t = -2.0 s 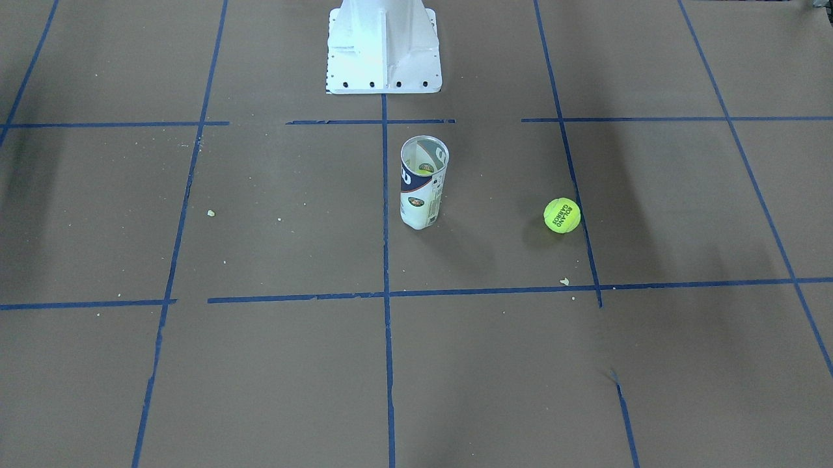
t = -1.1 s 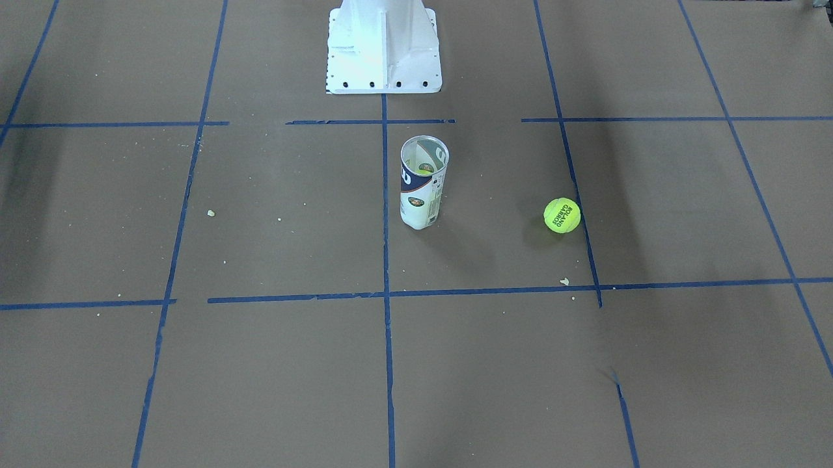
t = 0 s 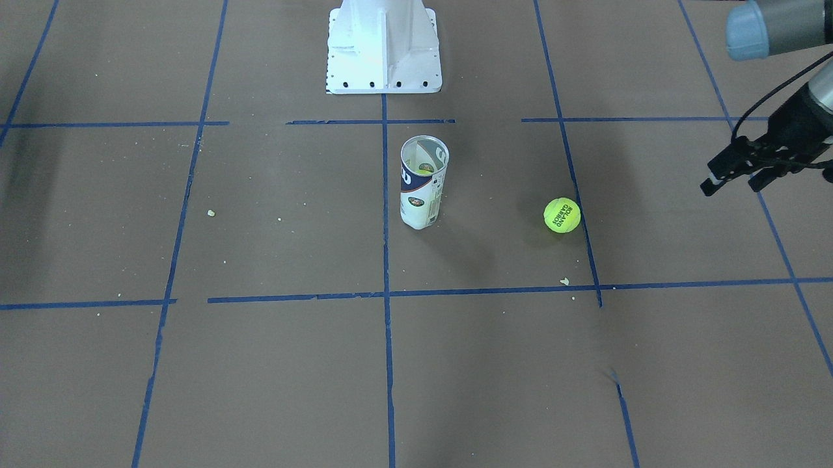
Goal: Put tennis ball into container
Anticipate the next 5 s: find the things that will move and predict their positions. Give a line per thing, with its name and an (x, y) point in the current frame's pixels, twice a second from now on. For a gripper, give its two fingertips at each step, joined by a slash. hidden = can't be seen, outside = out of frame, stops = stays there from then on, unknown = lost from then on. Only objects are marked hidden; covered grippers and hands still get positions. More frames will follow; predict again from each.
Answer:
yellow-green tennis ball: (562, 216) (562, 216) (562, 216) (562, 216) (562, 216) (562, 216) (562, 213) (565, 168) (568, 123) (540, 109) (484, 123)
black robot gripper: (707, 192)/(755, 189) (652, 199)/(700, 198) (598, 205)/(645, 207) (553, 211)/(599, 215) (549, 215)/(593, 219) (546, 218)/(587, 222) (545, 211)/(581, 215) (547, 166)/(587, 168) (549, 120)/(592, 121) (520, 106)/(565, 107) (465, 119)/(508, 122)

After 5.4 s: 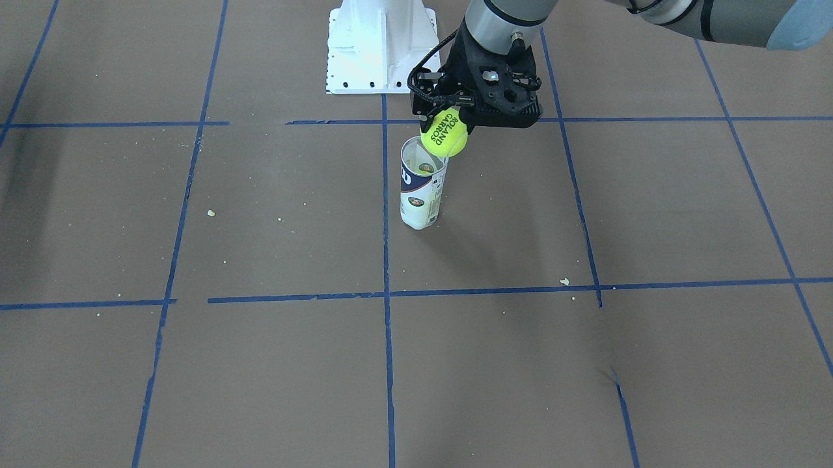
yellow-green tennis ball: (444, 133) (435, 147) (425, 161) stops
black robot gripper: (424, 129)/(466, 133) (416, 129)/(465, 133) (407, 129)/(465, 133) (428, 133)/(487, 137) (465, 139)/(523, 144) (608, 167)/(661, 168) (751, 194)/(800, 191) outside outside outside outside

